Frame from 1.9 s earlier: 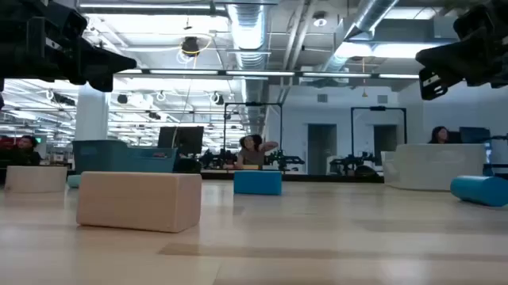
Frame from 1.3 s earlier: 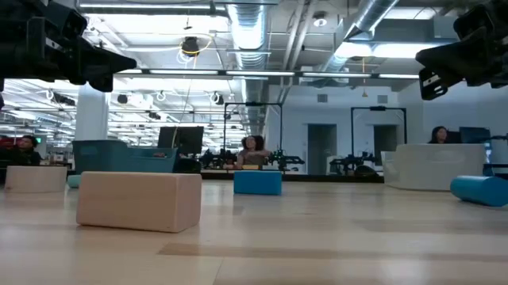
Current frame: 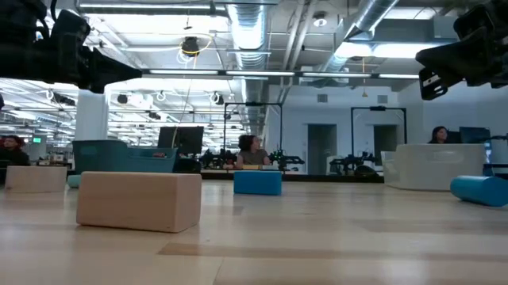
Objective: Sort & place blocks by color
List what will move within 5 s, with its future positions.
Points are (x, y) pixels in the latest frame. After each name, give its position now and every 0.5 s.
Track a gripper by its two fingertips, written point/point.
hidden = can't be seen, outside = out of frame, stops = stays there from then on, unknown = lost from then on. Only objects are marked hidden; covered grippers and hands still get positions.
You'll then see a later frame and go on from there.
robot's left gripper: (142, 77)/(142, 77) (142, 78)/(142, 78) (141, 81)/(141, 81) (141, 75)/(141, 74) (140, 82)/(140, 81) (154, 78)/(158, 66) (172, 76)/(177, 66) (190, 76)/(196, 68) (185, 94)/(194, 85) (176, 82)/(185, 72) (176, 82)/(185, 75)
robot's right gripper: (422, 60)/(421, 61) (422, 52)/(420, 53) (421, 51)/(419, 52) (419, 48)/(418, 49) (394, 69)/(394, 70) (373, 50)/(373, 60) (347, 63)/(350, 79) (328, 88)/(337, 97) (312, 115)/(322, 123) (276, 128)/(285, 136) (251, 134)/(263, 140)

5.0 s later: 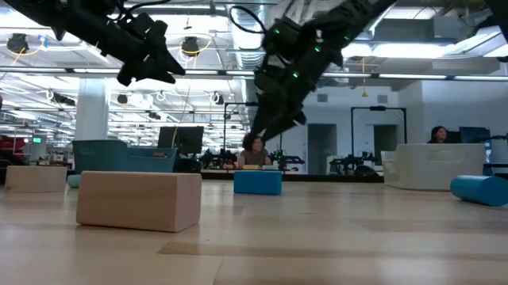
robot's left gripper: (176, 82)/(185, 75) (185, 78)/(189, 70) (194, 85)/(197, 79) (249, 120)/(253, 115) (281, 150)/(283, 148) (279, 160)/(277, 161) (265, 167)/(260, 171) (259, 175)/(252, 180) (265, 174)/(254, 181) (258, 177)/(246, 184) (268, 171)/(261, 179)
robot's right gripper: (251, 134)/(263, 140) (244, 118)/(260, 126) (252, 114)/(269, 120) (307, 95)/(319, 102) (344, 94)/(354, 102) (350, 95)/(359, 104) (351, 91)/(360, 102) (354, 89)/(363, 101) stops

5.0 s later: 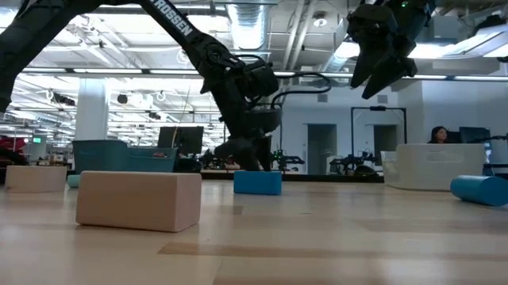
robot's left gripper: (268, 171)/(261, 179) (274, 163)/(272, 169) (266, 175)/(262, 180) (249, 181)/(243, 184) (257, 173)/(252, 176) (276, 154)/(274, 159) (274, 170)/(270, 175) (270, 174)/(266, 179) (264, 171)/(260, 174) (277, 167)/(272, 170) (280, 162)/(280, 166)

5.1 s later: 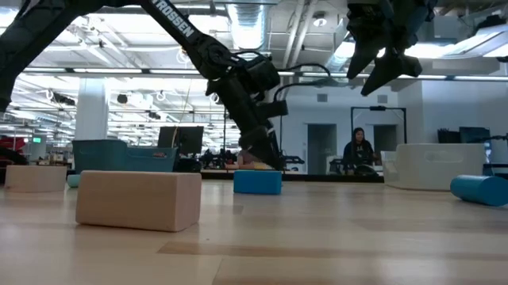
blue triangular block: hidden (280, 183) (280, 183) (279, 183) (275, 183) hidden hidden hidden (238, 182) (235, 180) (230, 177)
robot's left gripper: (279, 164)/(279, 169) (274, 171)/(271, 176) (266, 178)/(260, 183) (284, 167)/(282, 169) (276, 181)/(275, 183) (264, 188)/(264, 189) (251, 186)/(252, 187) (248, 184)/(249, 185) (250, 169)/(252, 169) (245, 175)/(247, 174) (240, 192)/(242, 193)
robot's right gripper: (349, 78)/(364, 95) (349, 77)/(364, 95) (351, 74)/(366, 93) (352, 74)/(367, 93) (357, 72)/(372, 92) (356, 71)/(370, 91) (352, 76)/(365, 94) (349, 78)/(362, 95) (341, 82)/(354, 96) (323, 74)/(335, 91) (322, 74)/(335, 92)

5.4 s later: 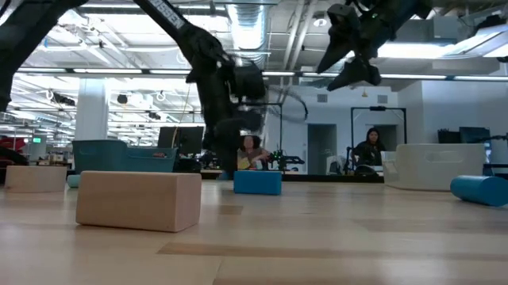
blue triangular block: (225, 175) (206, 126) (183, 110) (160, 139) hidden hidden hidden hidden hidden hidden hidden
blue rectangular block: (258, 183) (258, 183) (258, 183) (258, 183) (258, 183) (258, 183) (258, 183) (258, 183) (259, 183) (344, 180) (399, 185)
robot's left gripper: (231, 177)/(234, 176) (219, 115)/(223, 113) (183, 110)/(188, 108) (160, 142)/(166, 141) (138, 162)/(150, 163) (174, 129)/(182, 125) (233, 109)/(230, 103) (254, 152)/(247, 148) (248, 195)/(244, 197) (247, 168)/(248, 167) (255, 157)/(257, 154)
robot's right gripper: (316, 71)/(327, 89) (292, 59)/(302, 81) (238, 30)/(246, 58) (230, 38)/(242, 63) (237, 51)/(251, 74) (240, 54)/(254, 78) (257, 42)/(275, 68) (313, 36)/(330, 56) (313, 50)/(328, 69) (305, 36)/(317, 56) (323, 32)/(334, 51)

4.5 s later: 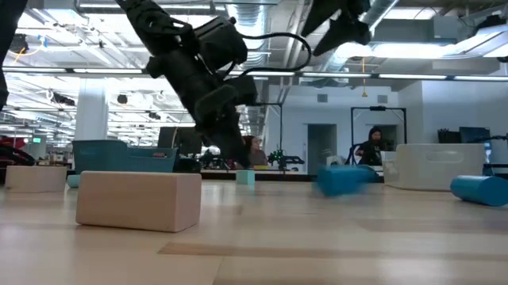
blue rectangular block: (344, 180) (399, 185) (453, 190) (506, 195) stops
blue cylinder block: (480, 190) (484, 190) (488, 190) (492, 190) (491, 190) (491, 190) (483, 190) (462, 189) (436, 189) (411, 187) (398, 185)
robot's left gripper: (247, 168)/(248, 167) (255, 157)/(257, 154) (280, 134)/(287, 124) (306, 98)/(314, 86) (300, 105)/(312, 90) (289, 117)/(304, 98) (260, 87)/(272, 70) (228, 94)/(238, 81) (303, 101)/(311, 83) (392, 136)/(415, 118) (438, 191)/(487, 188)
robot's right gripper: (305, 36)/(317, 56) (323, 32)/(334, 51) (389, 83)/(400, 96) (496, 115)/(498, 131) outside outside outside (431, 193)/(443, 199) (350, 93)/(362, 108) (419, 72)/(433, 86) (432, 72)/(446, 85)

